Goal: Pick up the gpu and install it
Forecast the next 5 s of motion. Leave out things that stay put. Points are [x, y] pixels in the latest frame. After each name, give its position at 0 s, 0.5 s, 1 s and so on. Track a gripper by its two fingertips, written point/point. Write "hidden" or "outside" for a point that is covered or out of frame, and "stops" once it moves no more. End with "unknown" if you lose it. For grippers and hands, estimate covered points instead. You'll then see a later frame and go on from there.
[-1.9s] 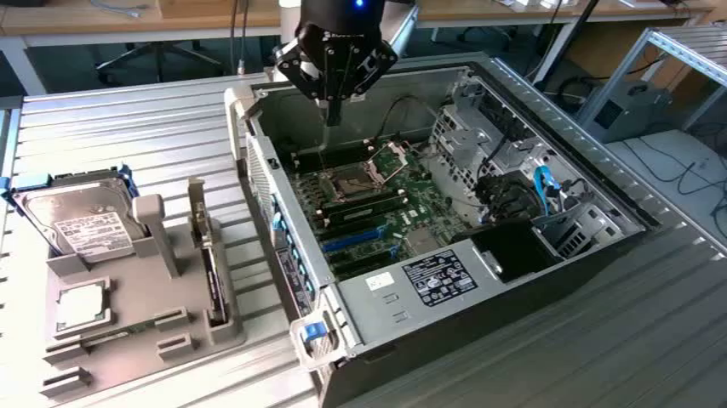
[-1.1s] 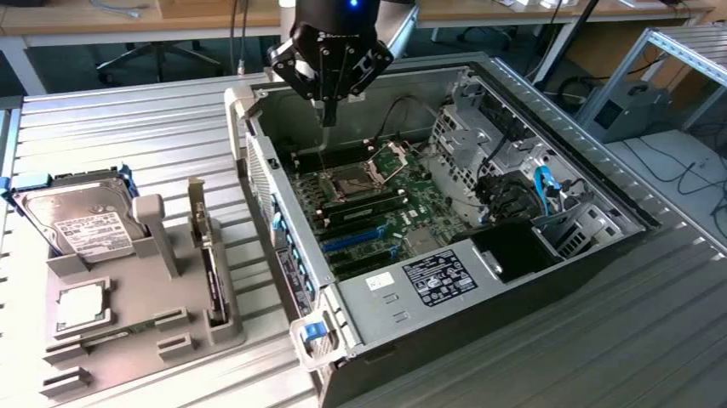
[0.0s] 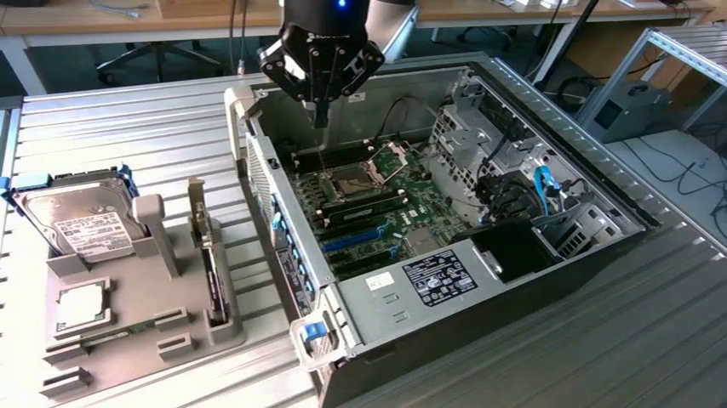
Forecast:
gripper: [318, 123]/[318, 123] [317, 123]/[316, 123] [314, 124]/[313, 124] [311, 124]/[310, 124] [307, 125]/[307, 125] [305, 125]/[304, 125] [302, 125]/[302, 126] [299, 126]/[298, 126] [295, 127]/[295, 127] [292, 127]/[291, 127] [288, 128]/[287, 128]

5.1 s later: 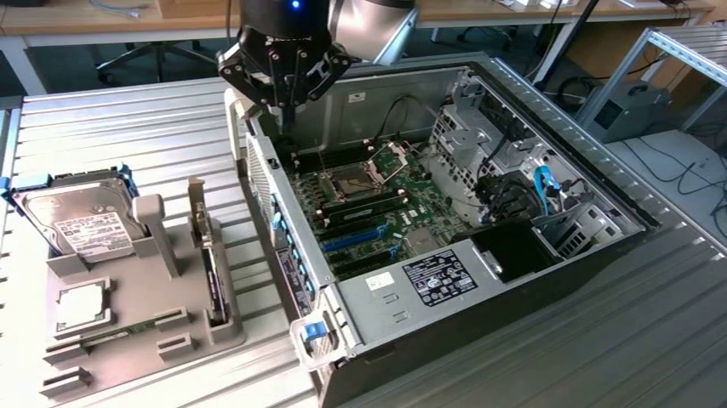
gripper: [287, 128]/[287, 128] [283, 129]/[282, 129] [277, 130]/[277, 130] [270, 131]/[270, 131] [265, 132]/[264, 132] [257, 133]/[256, 133] [250, 135]/[250, 135] [246, 139]/[246, 139] [240, 148]/[240, 148] [236, 155]/[236, 155] [234, 161]/[233, 161]

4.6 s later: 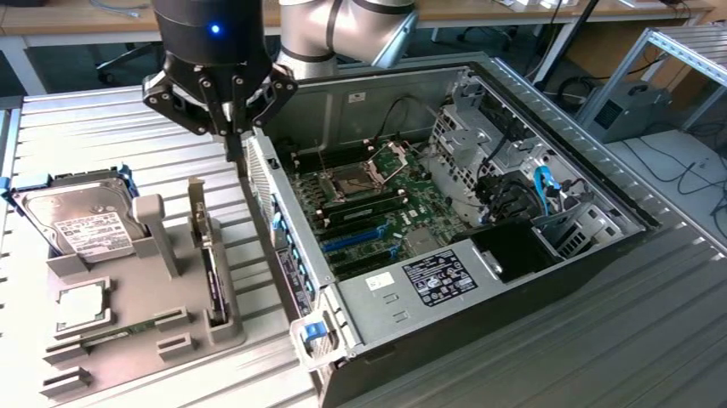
gripper: [236, 156]/[235, 156] [234, 162]/[233, 162] [232, 168]/[232, 168] [232, 176]/[232, 177] [233, 184]/[232, 184] [233, 192]/[233, 192] [234, 200]/[234, 200] [234, 207]/[233, 207] [222, 213]/[221, 213] [212, 215]/[211, 215] [211, 215]/[210, 215]

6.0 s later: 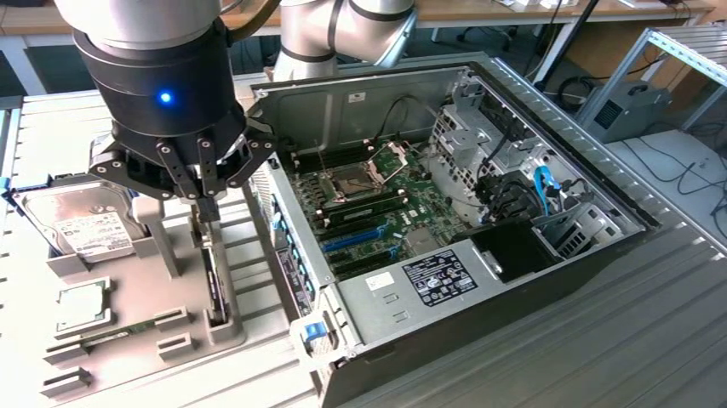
gripper: [211, 215]/[210, 215] [222, 213]/[199, 217] [232, 210]/[188, 219] [232, 211]/[188, 219] [233, 215]/[189, 224] [233, 218]/[191, 227] [232, 218]/[191, 226] [232, 221]/[192, 229] [233, 224]/[194, 232] [233, 227]/[195, 235] [233, 230]/[196, 238]

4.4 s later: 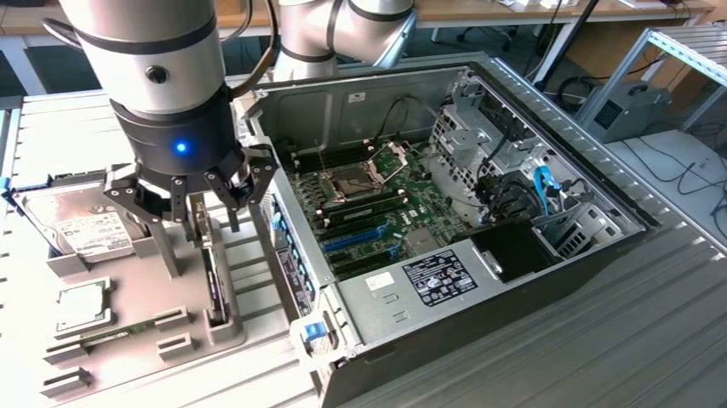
gripper: [233, 226]/[195, 234] [233, 229]/[196, 237] [233, 231]/[196, 239] [232, 233]/[195, 240] [228, 231]/[192, 239] [226, 234]/[191, 242] [226, 235]/[191, 244] [225, 239]/[191, 249] [225, 244]/[192, 254] [225, 250]/[192, 260] [224, 250]/[192, 259]

